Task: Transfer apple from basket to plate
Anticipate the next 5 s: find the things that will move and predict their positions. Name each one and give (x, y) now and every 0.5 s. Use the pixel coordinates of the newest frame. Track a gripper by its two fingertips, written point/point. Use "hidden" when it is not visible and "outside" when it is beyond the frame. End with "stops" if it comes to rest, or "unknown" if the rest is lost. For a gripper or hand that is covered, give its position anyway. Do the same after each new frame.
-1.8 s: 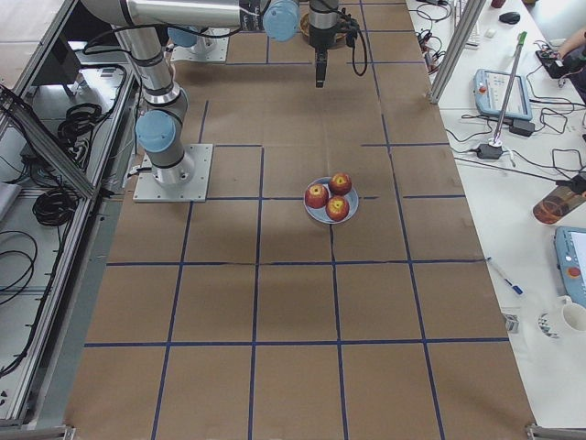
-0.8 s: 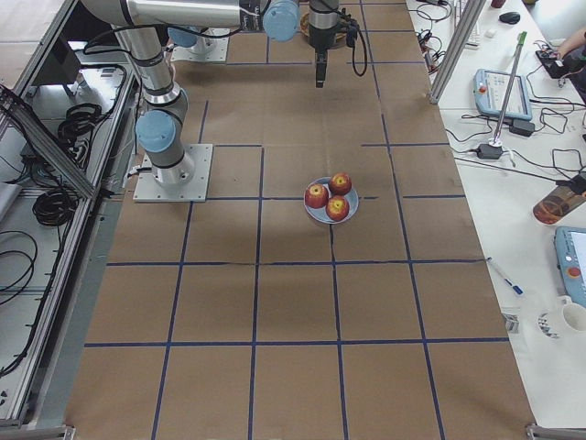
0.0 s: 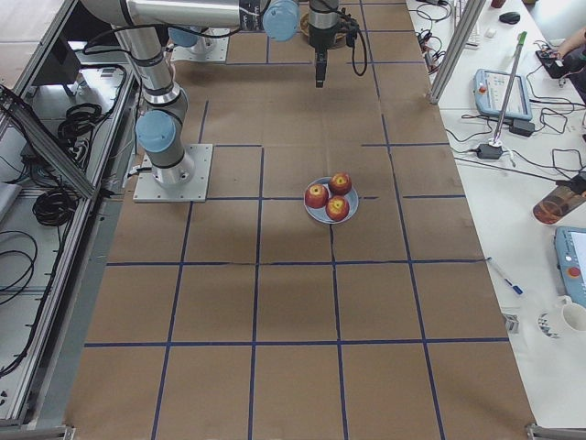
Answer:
right gripper: outside outside outside (322, 24)/(322, 15) (322, 25)/(322, 16) (322, 27)/(322, 18) (322, 27)/(322, 19) (322, 27)/(322, 19) (326, 20)/(326, 11) (328, 41)/(328, 32) (329, 71)/(329, 61)

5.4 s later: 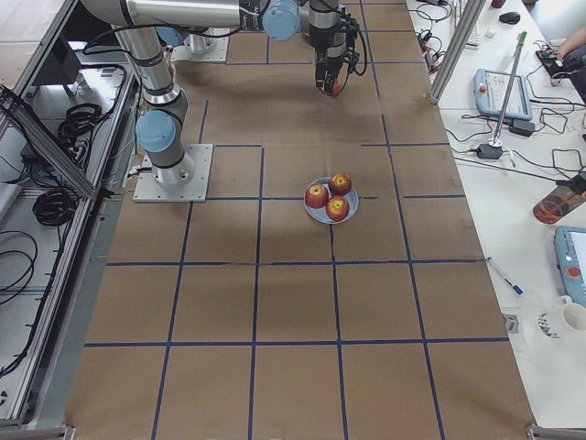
left gripper: (320, 86)/(320, 75) (320, 86)/(320, 75) (320, 86)/(320, 75) (320, 86)/(320, 75) (320, 86)/(320, 75) (320, 86)/(320, 75) (329, 75)/(329, 64) (338, 65)/(337, 55) (337, 69)/(336, 59) (334, 78)/(334, 68) (332, 90)/(332, 80)

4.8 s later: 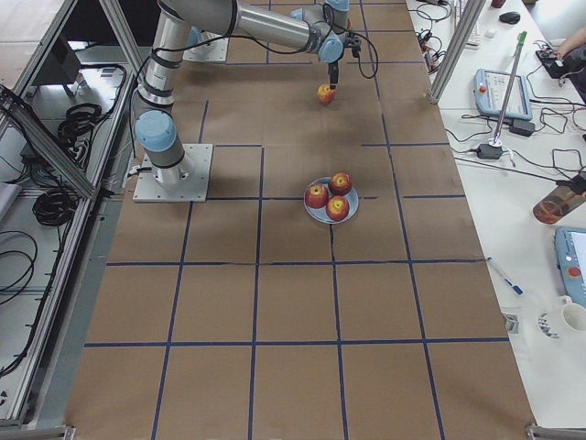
red-yellow apple: (326, 93) (326, 93) (326, 93) (331, 98) (342, 108) (350, 123) (346, 157) (339, 176) (335, 183) stops
left gripper: (332, 88)/(332, 78) (331, 93)/(331, 83) (329, 99)/(329, 88) (334, 106)/(333, 95) (346, 115)/(344, 104) (355, 130)/(353, 118) (352, 165)/(350, 152) (344, 184)/(343, 171) (341, 183)/(341, 171) (341, 170)/(344, 159) (341, 157)/(346, 147)

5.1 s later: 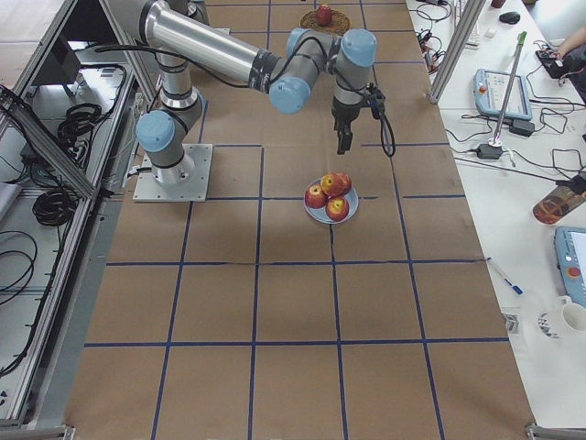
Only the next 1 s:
left gripper: (341, 154)/(347, 145) (329, 122)/(332, 113) (316, 91)/(318, 81)

